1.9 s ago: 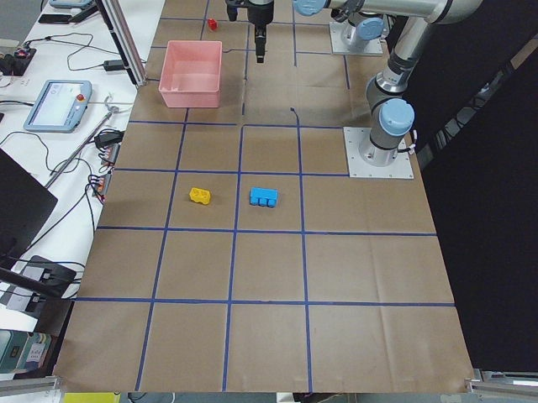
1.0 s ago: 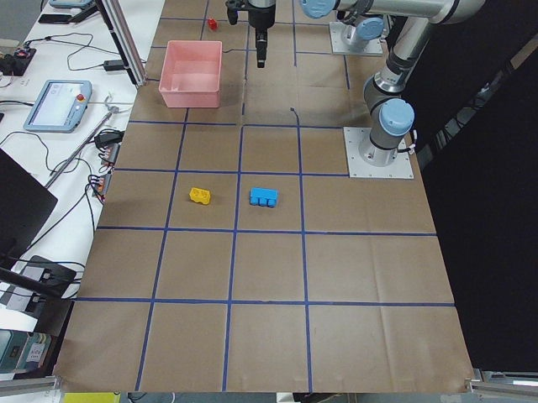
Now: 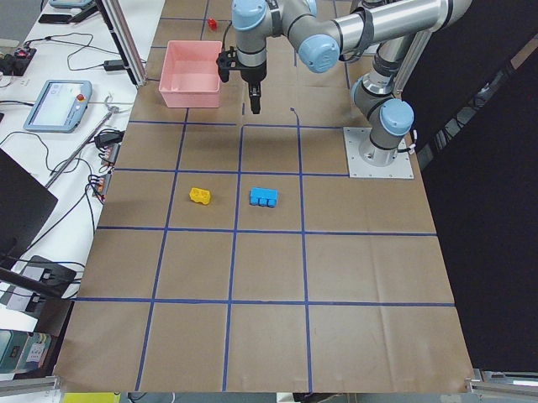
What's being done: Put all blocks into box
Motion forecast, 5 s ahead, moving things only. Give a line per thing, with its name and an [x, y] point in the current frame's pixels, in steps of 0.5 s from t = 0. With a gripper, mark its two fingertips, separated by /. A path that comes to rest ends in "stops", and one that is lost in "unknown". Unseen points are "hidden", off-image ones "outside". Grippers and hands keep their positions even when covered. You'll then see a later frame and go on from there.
blue block: [264, 197] [264, 197] [264, 197] [264, 197] [264, 197] [264, 197] [264, 196] [264, 194] [261, 183] [245, 155] [222, 116]
robot's left gripper: [256, 112]/[256, 90] [243, 140]/[247, 118] [240, 172]/[247, 150] [245, 192]/[253, 171] [254, 203]/[262, 182] [258, 207]/[265, 187] [260, 207]/[266, 188] [263, 202]/[265, 195] [261, 194]/[262, 190] [252, 168]/[253, 164] [228, 121]/[228, 118]
robot's right gripper: outside outside outside outside outside outside [262, 3]/outside [263, 7]/outside [265, 6]/outside outside outside

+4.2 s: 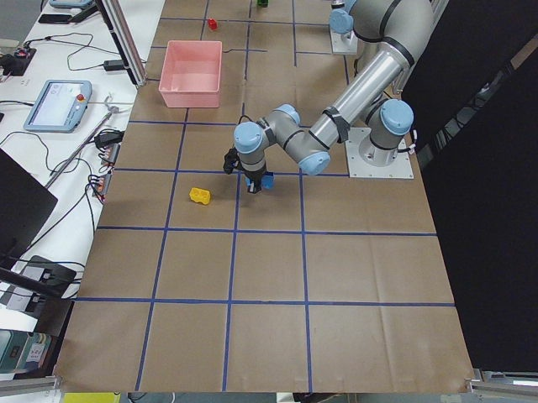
blue block: [260, 180] [237, 141] [214, 102] [197, 73] [201, 83] [203, 88] stops
yellow block: [200, 196] [200, 196] [200, 196] [200, 196] [200, 196] [200, 196] [200, 196] [200, 196] [200, 196] [200, 195] [198, 185]
green block: [262, 2] hidden hidden hidden hidden hidden hidden [194, 70] stops
robot's left gripper: [259, 188]/[260, 185] [246, 152]/[246, 149] [214, 104]/[214, 101] [196, 77]/[196, 74] [196, 81]/[195, 66] [202, 103]/[204, 86] [209, 144]/[215, 126] [207, 186]/[215, 166] [202, 203]/[211, 184] [199, 207]/[207, 189] [199, 197]/[203, 190]
robot's right gripper: [265, 5]/outside outside outside outside outside [214, 1]/outside [198, 37]/[202, 30] [192, 61]/[198, 52] [193, 51]/[200, 42] [197, 24]/[204, 15] [202, 1]/outside

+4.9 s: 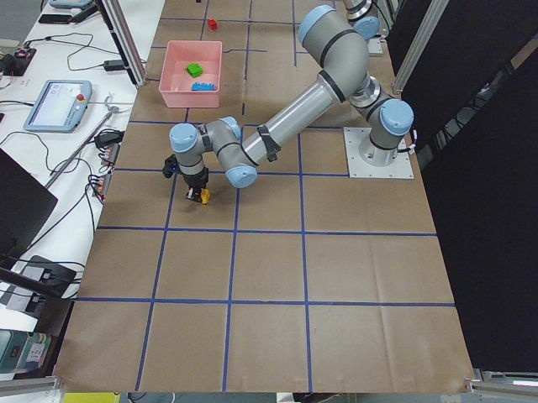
yellow block: [199, 195] [194, 152] [189, 109] [186, 76] [191, 77] stops
red block: [212, 24] hidden hidden hidden hidden hidden hidden hidden [198, 12] [194, 31] [196, 48]
robot's left gripper: [200, 201]/[204, 193] [196, 167]/[200, 160] [190, 110]/[191, 103] [191, 80]/[191, 73] [199, 82]/[199, 71] [207, 83]/[207, 67] [223, 80]/[223, 64] [233, 67]/[235, 51] [243, 63]/[244, 47] [253, 62]/[253, 46] [256, 61]/[256, 45]
robot's right gripper: [201, 5]/outside outside [201, 7]/outside [198, 16]/[210, 9] [206, 26]/[219, 19] [211, 28]/[220, 23] [211, 27]/[216, 24] [205, 13]/[210, 11] [198, 9]/[202, 6] [192, 34]/[196, 32] [188, 56]/[196, 50]

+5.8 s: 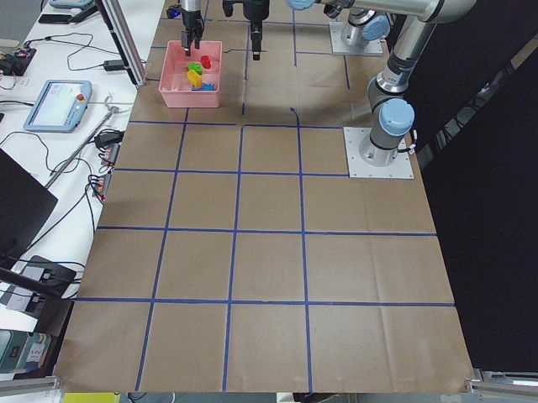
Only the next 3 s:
robot's right gripper: [191, 58]/[199, 51] [202, 43]/[206, 33] [226, 7]/outside outside outside outside outside

